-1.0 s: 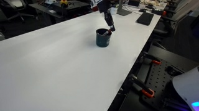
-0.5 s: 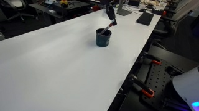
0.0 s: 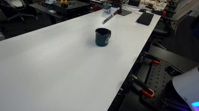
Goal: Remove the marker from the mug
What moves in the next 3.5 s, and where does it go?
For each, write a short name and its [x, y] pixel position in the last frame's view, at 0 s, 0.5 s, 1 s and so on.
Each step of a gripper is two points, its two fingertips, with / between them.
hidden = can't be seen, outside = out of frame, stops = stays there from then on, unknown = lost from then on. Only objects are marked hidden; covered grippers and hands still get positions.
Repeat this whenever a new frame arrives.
marker with red cap: [111, 17] [116, 16] [123, 21] [126, 27] [124, 33] [121, 39] [120, 44] [121, 46]
gripper: [120, 14]/[120, 14] [126, 11]/[126, 11] [133, 17]/[133, 17] [138, 24]/[137, 24] [134, 30]/[134, 31] [131, 36]/[130, 36] [130, 38]/[128, 40] [130, 37]/[127, 40]

